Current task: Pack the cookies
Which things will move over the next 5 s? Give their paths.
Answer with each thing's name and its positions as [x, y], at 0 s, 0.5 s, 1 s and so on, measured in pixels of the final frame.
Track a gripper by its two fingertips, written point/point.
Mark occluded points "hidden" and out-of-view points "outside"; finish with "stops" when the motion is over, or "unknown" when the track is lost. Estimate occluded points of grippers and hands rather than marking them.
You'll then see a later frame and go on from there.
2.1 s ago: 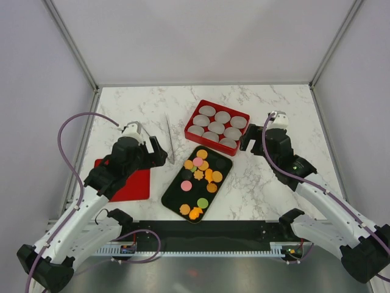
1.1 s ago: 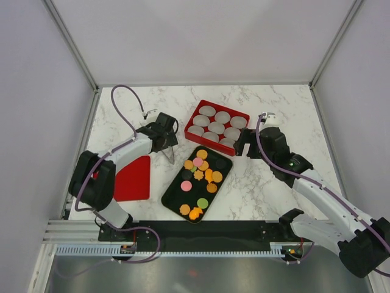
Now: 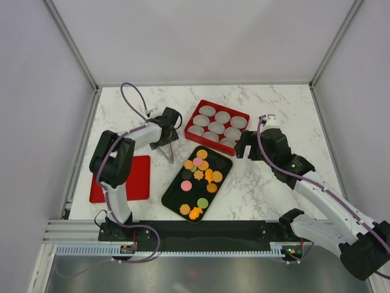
metal tongs: [162, 140] [162, 133] [163, 124] [169, 144] [173, 165] [178, 181] [182, 186] [184, 185] stops
robot's left gripper: [155, 146]/[170, 140] [156, 136]/[168, 132] [159, 127]/[171, 123] [167, 150]/[176, 151] [169, 173]/[179, 176] [171, 180]/[180, 184] [176, 185]/[185, 190] [177, 186]/[187, 191] stops

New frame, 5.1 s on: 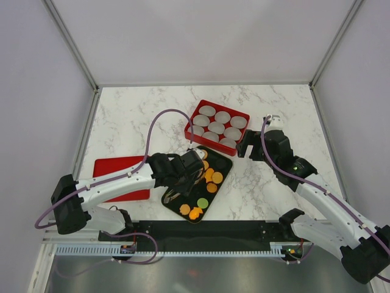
metal tongs: [186, 186] [186, 184] [188, 162] [197, 121] [201, 115] [202, 116] [202, 116] [198, 127] [186, 157] [180, 172] [177, 174]
orange flower-shaped cookie: [199, 174] [200, 171] [204, 149] [207, 111] hidden hidden hidden hidden [208, 114] stops
robot's left gripper: [179, 186]/[188, 190] [180, 182]/[188, 186] [185, 167]/[193, 170] [194, 117]/[201, 118] [197, 117]/[204, 118] [197, 119]/[205, 121] [197, 119]/[206, 121] [194, 122]/[203, 124] [180, 163]/[189, 167] [173, 171]/[183, 175] [170, 173]/[181, 177]

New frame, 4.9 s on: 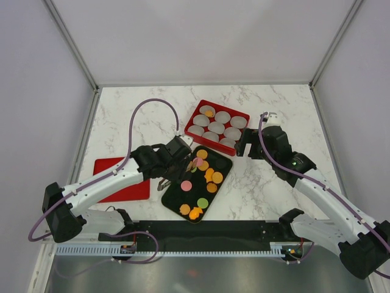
metal tongs: [177, 174] [178, 175] [178, 176] [178, 177] [179, 175] [189, 159] [209, 126] [213, 122] [213, 123] [213, 120] [208, 123]
round orange cookie: [188, 164] [188, 164] [190, 164] [191, 163] [193, 161] [203, 144] [218, 114] hidden hidden hidden [219, 119]
robot's left gripper: [170, 172]/[181, 177] [171, 175]/[182, 180] [172, 176]/[179, 179] [174, 177]/[179, 180] [177, 176]/[181, 178] [186, 163]/[190, 165] [206, 125]/[210, 126] [211, 125]/[215, 126] [210, 127]/[214, 128] [209, 124]/[217, 127] [208, 116]/[217, 118]

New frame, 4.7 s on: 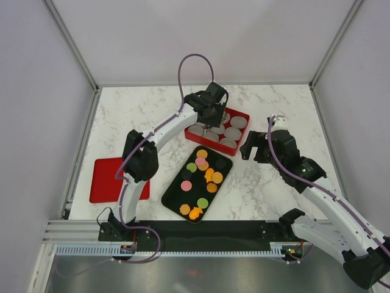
metal tongs: [213, 119] [204, 125] [183, 166] [184, 172] [186, 172] [187, 172] [188, 169] [193, 158] [215, 135] [225, 126] [226, 127]
round pink cookie: [200, 162] [200, 162] [200, 162] [200, 162] [200, 162] [200, 161] [201, 158] [207, 146] [228, 124] [236, 118] [236, 122]
robot's left gripper: [209, 123]/[218, 125] [200, 124]/[210, 127] [176, 167]/[186, 172] [178, 172]/[189, 177] [179, 171]/[190, 176] [183, 170]/[192, 175] [184, 171]/[191, 174] [187, 162]/[193, 165] [217, 129]/[224, 132] [221, 129]/[227, 131] [223, 131]/[229, 133]
robot's right gripper: [241, 148]/[262, 149] [241, 148]/[262, 149] [239, 147]/[259, 148] [238, 147]/[259, 148] [239, 147]/[259, 148] [239, 147]/[259, 148] [239, 148]/[259, 149] [239, 148]/[260, 149] [242, 145]/[263, 147] [248, 146]/[270, 148] [249, 146]/[271, 148]

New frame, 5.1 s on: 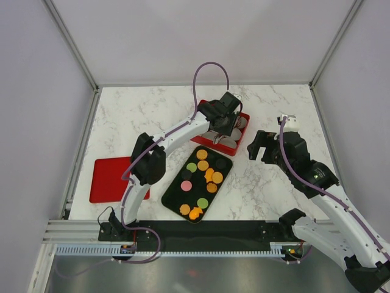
metal tongs: [227, 128] [228, 125] [223, 123] [209, 138] [187, 176] [180, 181] [175, 185] [173, 187] [174, 187] [176, 185] [182, 171]
round black cookie: [186, 175] [186, 175] [186, 175] [186, 175] hidden [186, 175] [186, 175] [186, 175] [186, 175] [188, 172] [196, 157]
robot's left gripper: [223, 131]/[230, 134] [224, 128]/[233, 131] [224, 127]/[233, 130] [205, 127]/[215, 130] [183, 176]/[192, 182] [176, 181]/[185, 185] [167, 184]/[177, 188] [167, 185]/[177, 189] [168, 186]/[178, 190] [169, 186]/[178, 190] [175, 176]/[183, 179]
robot's right gripper: [249, 146]/[271, 148] [249, 146]/[271, 148] [249, 146]/[271, 148] [245, 144]/[266, 146] [241, 143]/[262, 144] [240, 145]/[261, 146] stops

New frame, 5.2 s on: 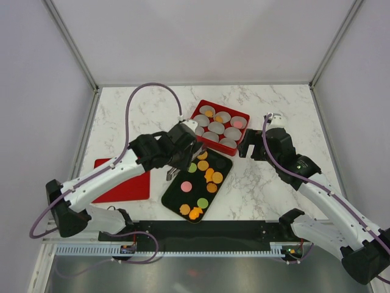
metal tongs: [186, 162] [198, 120] [199, 124] [199, 124] [197, 127] [187, 155] [175, 186] [172, 197] stops
round black cookie: [200, 148] [207, 109] hidden hidden hidden [202, 123] stops
robot's left gripper: [181, 160]/[189, 163] [193, 124]/[200, 125] [194, 128]/[201, 130] [192, 128]/[202, 130] [193, 126]/[203, 129] [180, 154]/[190, 159] [168, 186]/[178, 191] [166, 194]/[177, 200] [166, 195]/[177, 201] [168, 196]/[176, 201] [175, 184]/[183, 188]

